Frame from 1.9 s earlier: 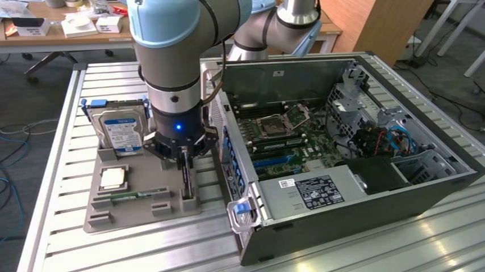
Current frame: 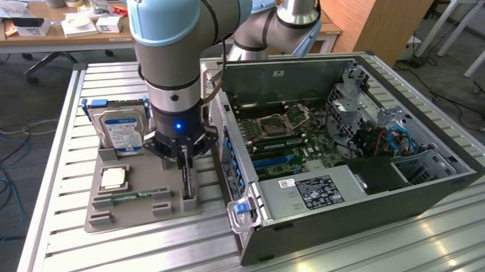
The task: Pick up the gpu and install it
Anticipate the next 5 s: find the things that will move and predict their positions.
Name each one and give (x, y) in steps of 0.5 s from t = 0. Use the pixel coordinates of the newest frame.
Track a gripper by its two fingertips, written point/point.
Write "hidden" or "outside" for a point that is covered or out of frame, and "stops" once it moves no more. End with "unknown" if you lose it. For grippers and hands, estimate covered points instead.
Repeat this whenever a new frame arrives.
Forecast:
black graphics card: (186, 166) (185, 163) (185, 161) (185, 158) (184, 155) (184, 151) (183, 145) (183, 139) (182, 133) (181, 125) (181, 116)
gripper: (189, 167)/(180, 168) (188, 164)/(180, 165) (188, 161)/(180, 162) (188, 158)/(179, 159) (188, 154)/(179, 154) (187, 149)/(178, 150) (187, 143)/(178, 144) (186, 137)/(177, 137) (186, 129)/(176, 130) (185, 120)/(175, 121) (185, 112)/(174, 112)

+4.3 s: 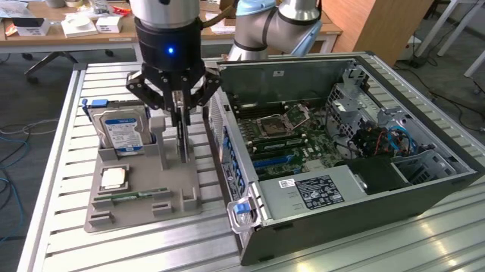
black graphics card: (182, 129) (181, 120) (180, 111) (180, 103) (179, 98) (179, 95) (180, 95) (185, 94) (193, 93) (204, 92) (213, 90)
gripper: (185, 124)/(176, 125) (185, 115)/(175, 116) (184, 106)/(174, 107) (184, 98)/(173, 98) (183, 91)/(172, 92) (183, 91)/(172, 91) (184, 91)/(173, 91) (188, 90)/(177, 91) (196, 89)/(185, 90) (206, 88)/(195, 88) (215, 86)/(205, 87)

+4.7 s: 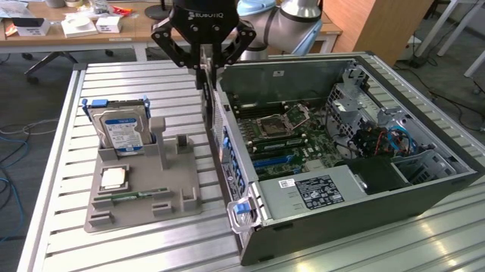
black graphics card: (208, 91) (217, 89) (226, 88) (236, 87) (246, 86) (255, 85) (264, 84) (273, 83) (279, 82) (286, 81) (293, 80)
gripper: (210, 87)/(199, 88) (218, 86)/(208, 86) (227, 84)/(217, 85) (237, 83)/(227, 84) (247, 82)/(237, 82) (256, 81)/(247, 81) (265, 80)/(255, 81) (272, 80)/(263, 80) (279, 79)/(270, 79) (285, 79)/(276, 79) (293, 78)/(284, 78)

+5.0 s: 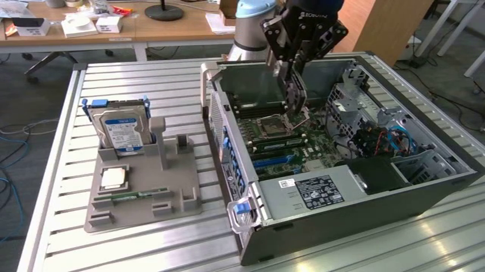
black graphics card: (293, 80) (300, 79) (308, 78) (315, 77) (321, 76) (326, 75) (331, 74) (335, 74) (339, 73) (342, 73) (346, 72)
gripper: (293, 78)/(284, 78) (302, 77)/(293, 78) (309, 77)/(301, 77) (317, 76)/(308, 77) (324, 76)/(316, 76) (331, 75)/(323, 75) (336, 75)/(328, 75) (341, 74)/(333, 75) (345, 74)/(338, 75) (347, 74)/(340, 74) (350, 74)/(342, 74)

